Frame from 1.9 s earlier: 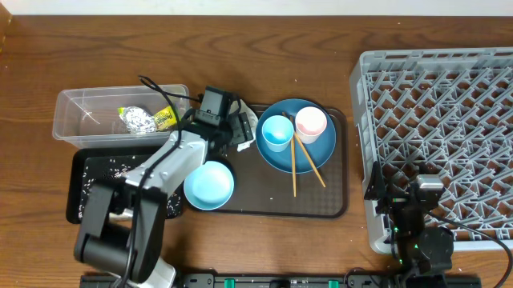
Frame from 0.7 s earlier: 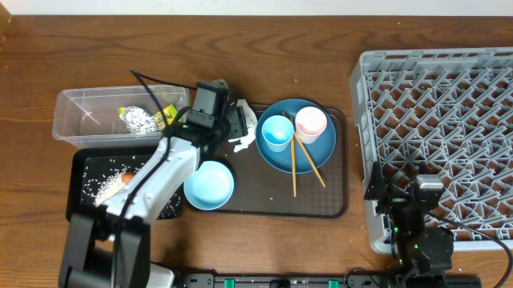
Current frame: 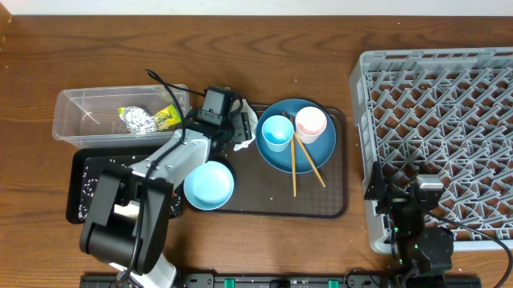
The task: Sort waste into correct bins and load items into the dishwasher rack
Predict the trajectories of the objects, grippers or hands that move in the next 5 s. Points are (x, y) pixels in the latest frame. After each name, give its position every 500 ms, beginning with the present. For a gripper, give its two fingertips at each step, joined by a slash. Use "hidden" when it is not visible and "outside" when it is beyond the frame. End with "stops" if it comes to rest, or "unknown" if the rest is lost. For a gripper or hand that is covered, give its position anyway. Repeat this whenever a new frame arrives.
crumpled white napkin: (244, 126) (243, 125) (240, 125) (234, 102) (168, 96) (142, 124) (138, 133) stops
robot's left gripper: (223, 129)/(247, 125) (227, 131)/(244, 130) (234, 131)/(236, 131) (232, 114)/(233, 114) (179, 109)/(179, 108) (141, 123)/(142, 122) (132, 112)/(147, 94) (191, 144)/(213, 132) (225, 172)/(250, 167) (240, 174)/(265, 171) (237, 165)/(262, 164)

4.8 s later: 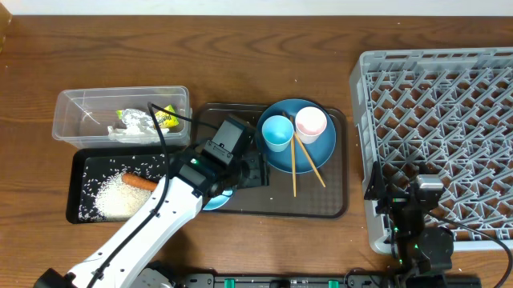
light blue bowl: (208, 185) (208, 185) (208, 185) (210, 185) (218, 184) (227, 184) (232, 183) stops
robot's left gripper: (245, 173)/(270, 170) (227, 156)/(248, 155) (209, 170)/(217, 168) (225, 181)/(226, 181) (236, 181)/(237, 181) (254, 181)/(254, 181) (216, 178)/(226, 177) (187, 182)/(206, 176) (195, 189)/(214, 184) (202, 187)/(210, 185) (205, 185)/(219, 184)

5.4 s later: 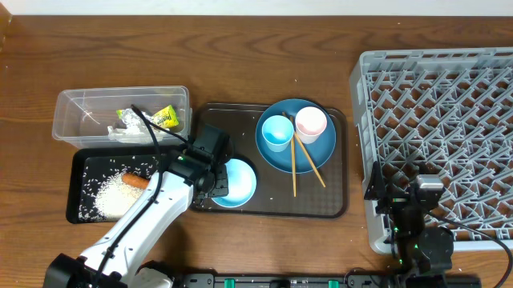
robot's left gripper: (201, 186)/(220, 184) (202, 187)/(220, 186) (204, 187)/(221, 186) (210, 189)/(218, 189) (206, 187)/(215, 186) (209, 187)/(215, 187) (213, 187)/(214, 187) (213, 186)/(214, 185) (213, 174)/(214, 174) stops
robot's right gripper: (375, 163)/(418, 163) (375, 163)/(418, 163) (375, 163)/(418, 163) (375, 163)/(418, 163) (375, 163)/(418, 163) (375, 163)/(418, 163) (375, 163)/(418, 163) (375, 163)/(418, 163) (375, 163)/(418, 163) (357, 169)/(395, 162) (373, 175)/(416, 169)

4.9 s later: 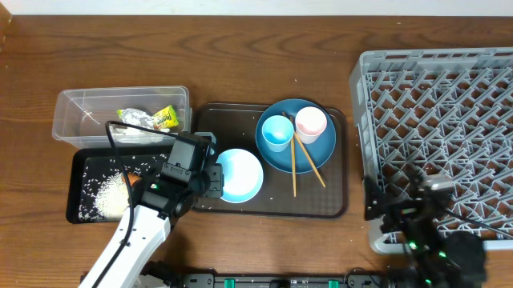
light blue bowl: (237, 176) (238, 177) (240, 177) (240, 177) (240, 177) (240, 177) (240, 177) (240, 177) (242, 175) (245, 173) (247, 170)
robot's right gripper: (366, 176)/(406, 170) (375, 154)/(421, 157) (326, 154)/(349, 152) (279, 160)/(291, 157) (265, 169)/(275, 165) (260, 170)/(270, 167) (260, 172)/(269, 169) (261, 173)/(267, 170) (260, 171)/(263, 170) (261, 169)/(261, 169) (266, 165)/(266, 165)

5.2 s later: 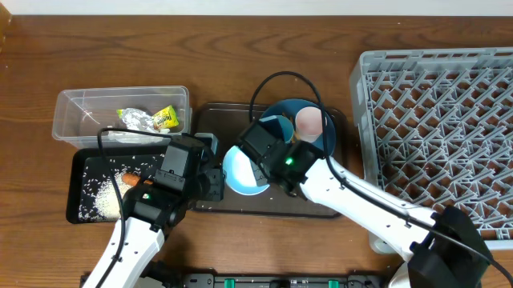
light blue bowl: (248, 169) (312, 131) (402, 82) (460, 64) (463, 67) (455, 71) (439, 77) (426, 83) (422, 84) (420, 83) (420, 78)
robot's left gripper: (211, 173)/(226, 174) (208, 173)/(229, 174) (202, 172)/(235, 175) stops
robot's right gripper: (272, 160)/(272, 160) (336, 116)/(336, 116) (449, 73)/(449, 73) (500, 58)/(500, 58) (483, 60)/(483, 60) (474, 63)/(474, 63) (433, 74)/(445, 64) (400, 76)/(416, 57) (415, 78)/(440, 68) (456, 83)/(456, 83) (427, 89)/(427, 89)

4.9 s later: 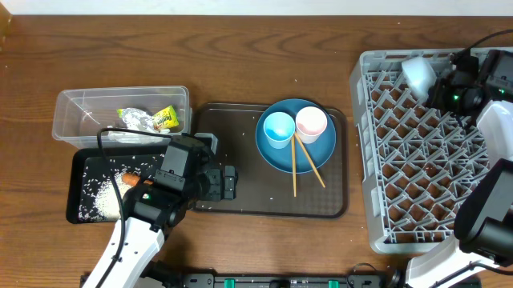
light blue bowl: (420, 78) (418, 75) (418, 79) (415, 83) (413, 86) stops
robot's left gripper: (200, 172)/(237, 175) (200, 172)/(237, 175) (200, 172)/(237, 175) (200, 172)/(237, 175) (200, 172)/(237, 175) (200, 172)/(237, 175) (200, 172)/(237, 175) (218, 190)/(253, 198) (216, 195)/(251, 203) (218, 177)/(254, 187) (220, 169)/(256, 179)
robot's right gripper: (429, 90)/(429, 90) (421, 83)/(421, 83) (452, 51)/(452, 51) (435, 65)/(435, 65) (423, 85)/(423, 85) (426, 102)/(439, 107) (368, 123)/(382, 123) (344, 129)/(359, 125) (345, 134)/(360, 131) (348, 138)/(364, 136) (348, 152)/(376, 148)

